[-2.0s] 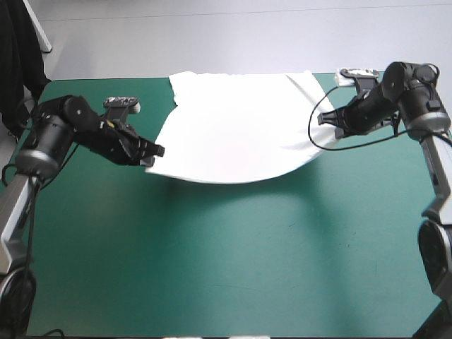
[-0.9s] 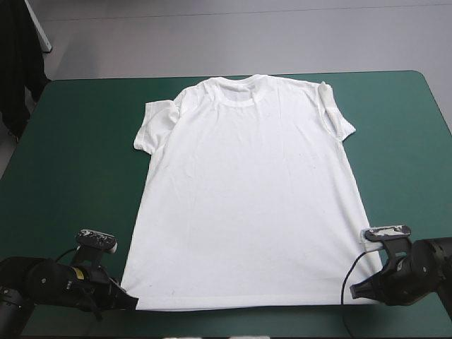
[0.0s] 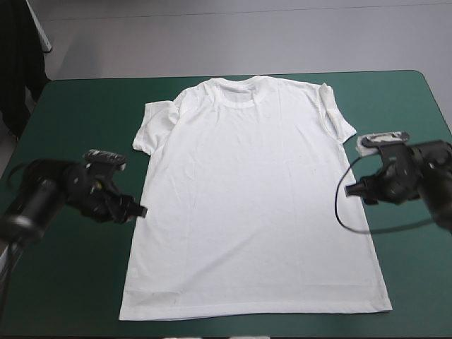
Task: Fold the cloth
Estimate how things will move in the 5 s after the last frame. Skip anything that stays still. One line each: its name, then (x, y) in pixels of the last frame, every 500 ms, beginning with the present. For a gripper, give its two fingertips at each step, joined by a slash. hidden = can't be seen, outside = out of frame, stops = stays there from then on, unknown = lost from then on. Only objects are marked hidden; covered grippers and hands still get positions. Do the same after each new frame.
white T-shirt: (250, 200) (250, 200) (250, 200) (250, 200) (250, 200) (250, 200) (250, 200) (250, 198) (250, 187) (246, 170) (243, 128)
left gripper: (134, 219)/(119, 222) (170, 163)/(150, 162) (167, 168)/(152, 167) (163, 175)/(153, 174) (158, 182)/(155, 181) (160, 182)/(157, 181) (163, 181)/(160, 180) (160, 171)/(158, 171) (145, 149)/(142, 150) (127, 128)/(124, 130) (108, 75)/(105, 78)
right gripper: (367, 203)/(383, 202) (325, 151)/(347, 154) (328, 154)/(348, 158) (332, 159)/(350, 164) (335, 164)/(352, 169) (339, 156)/(356, 159) (333, 160)/(342, 161) (331, 157)/(335, 157) (343, 139)/(346, 140) (357, 117)/(360, 119) (368, 63)/(371, 66)

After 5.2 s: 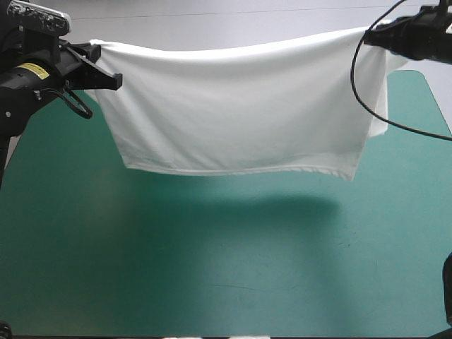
white T-shirt: (242, 106) (235, 73) (242, 79) (249, 120) (248, 158) (248, 195) (249, 215) (249, 220) stops
left gripper: (100, 48)/(98, 52) (110, 10)/(108, 14) (123, 40)/(120, 44) (135, 113)/(132, 116) (137, 170)/(134, 173) (136, 225)/(133, 227) (134, 263)/(131, 265) (128, 272)/(115, 275) (124, 276)/(108, 280) (130, 282)/(113, 289) (142, 277)/(127, 285)
right gripper: (373, 34)/(375, 37) (358, 16)/(361, 19) (351, 24)/(353, 28) (347, 78)/(350, 81) (350, 163)/(354, 165) (356, 241)/(359, 243) (355, 261)/(359, 262) (364, 273)/(375, 278) (365, 275)/(381, 281) (366, 276)/(390, 281) (364, 274)/(391, 276)

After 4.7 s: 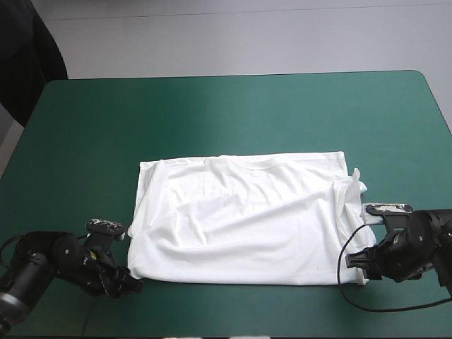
white T-shirt: (249, 220) (249, 220) (249, 220) (249, 220) (249, 219) (249, 218) (249, 200) (248, 185) (249, 179) stops
left gripper: (133, 284)/(115, 292) (147, 273)/(135, 279) (138, 270)/(134, 273) (138, 270)/(134, 273) (140, 264)/(137, 266) (139, 266)/(136, 268) (140, 224)/(137, 226) (139, 196)/(137, 198) (146, 170)/(143, 172) (153, 163)/(150, 165) (159, 169)/(142, 172)
right gripper: (367, 277)/(393, 280) (362, 272)/(390, 273) (359, 272)/(385, 273) (352, 278)/(375, 280) (353, 280)/(370, 281) (357, 278)/(362, 277) (355, 222)/(359, 223) (353, 188)/(357, 189) (353, 164)/(357, 165) (338, 152)/(343, 154) (372, 122)/(394, 133)

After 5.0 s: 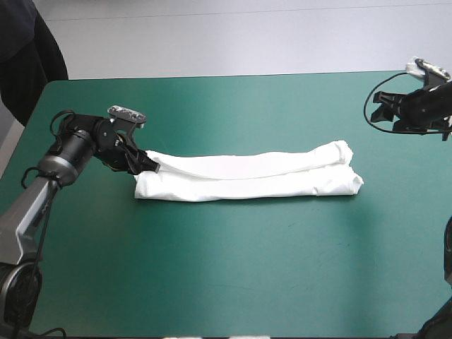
white T-shirt: (249, 175) (249, 175) (249, 175) (249, 175) (249, 175) (249, 175) (249, 175) (250, 173) (250, 171) (240, 170) (230, 169)
left gripper: (157, 171)/(140, 174) (195, 139)/(180, 147) (229, 152)/(215, 157) (249, 162)/(238, 165) (252, 172)/(244, 173) (253, 175)/(246, 176) (253, 179)/(248, 179) (254, 180)/(249, 180) (253, 179)/(248, 179) (226, 155)/(222, 156) (199, 131)/(196, 134)
right gripper: (371, 121)/(393, 131) (380, 147)/(406, 156) (380, 159)/(405, 167) (371, 160)/(395, 169) (357, 162)/(379, 172) (344, 162)/(366, 170) (330, 162)/(352, 169) (325, 157)/(341, 161) (325, 148)/(330, 150) (296, 146)/(300, 148) (267, 144)/(271, 145)

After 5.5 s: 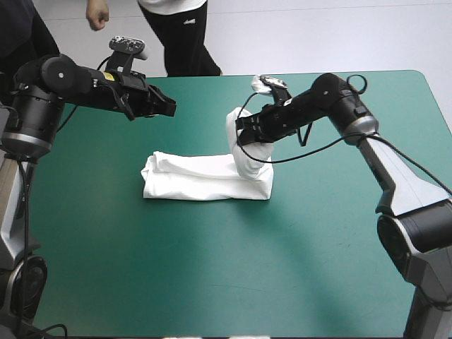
white T-shirt: (220, 167) (208, 171) (200, 176) (198, 178) (198, 178) (198, 179) (192, 181) (243, 168) (331, 173) (361, 184) (374, 187)
left gripper: (174, 108)/(172, 112) (167, 111)/(165, 115) (161, 116)/(159, 121) (162, 117)/(160, 123) (165, 118)/(163, 123) (168, 118)/(165, 124) (168, 118)/(166, 124) (170, 117)/(167, 123) (172, 117)/(170, 123) (179, 115)/(177, 122) (181, 115)/(179, 122)
right gripper: (239, 142)/(243, 143) (209, 146)/(218, 147) (186, 152)/(200, 153) (196, 160)/(212, 161) (214, 168)/(231, 168) (232, 176)/(249, 176) (232, 185)/(236, 184) (281, 170)/(285, 170) (371, 184)/(375, 185) (404, 198)/(408, 199) (416, 200)/(431, 203)

